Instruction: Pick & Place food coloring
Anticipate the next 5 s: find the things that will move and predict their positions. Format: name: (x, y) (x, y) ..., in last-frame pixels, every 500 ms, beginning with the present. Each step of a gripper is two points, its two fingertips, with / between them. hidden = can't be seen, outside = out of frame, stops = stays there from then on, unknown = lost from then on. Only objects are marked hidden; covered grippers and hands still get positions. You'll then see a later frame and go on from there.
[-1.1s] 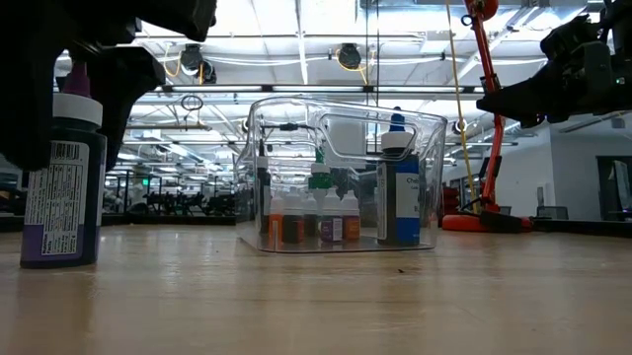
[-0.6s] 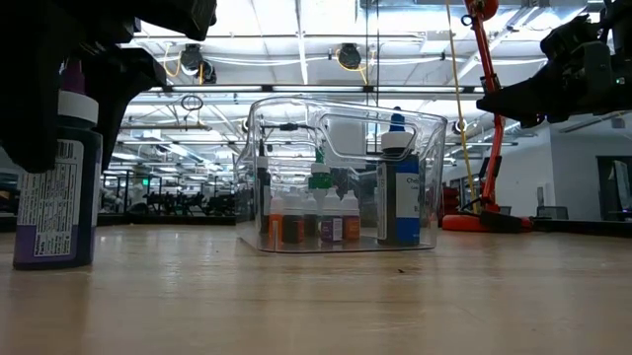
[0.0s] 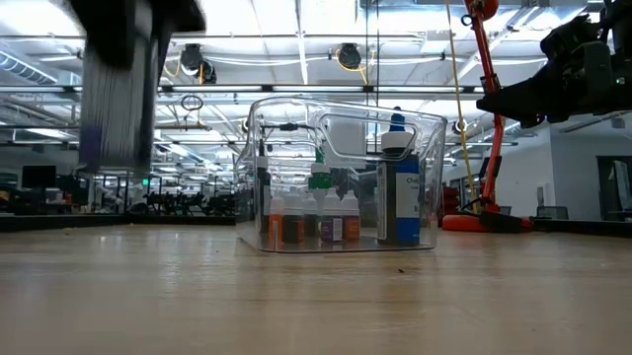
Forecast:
large purple food coloring bottle: (120, 87) (284, 0) (311, 97) (314, 145) (314, 171) (322, 181) (326, 186) stops
robot's left gripper: (151, 97)/(130, 82) outside (320, 105)/(319, 98) (324, 144)/(325, 139) (324, 175)/(325, 170) (324, 177)/(326, 168) (331, 93)/(330, 61) outside (192, 34)/(165, 4) (172, 51)/(151, 20) (175, 96)/(160, 71)

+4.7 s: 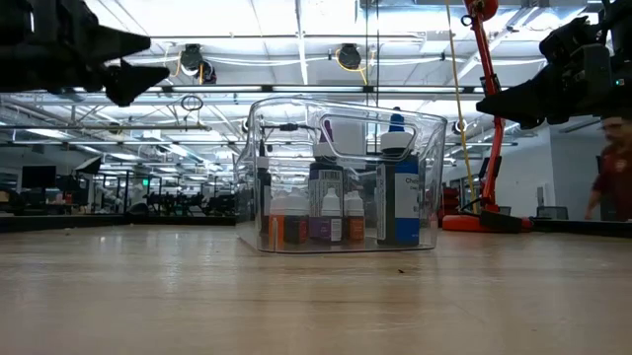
robot's left gripper: (173, 70)/(154, 41) (175, 102)/(160, 79) (173, 120)/(168, 101) stops

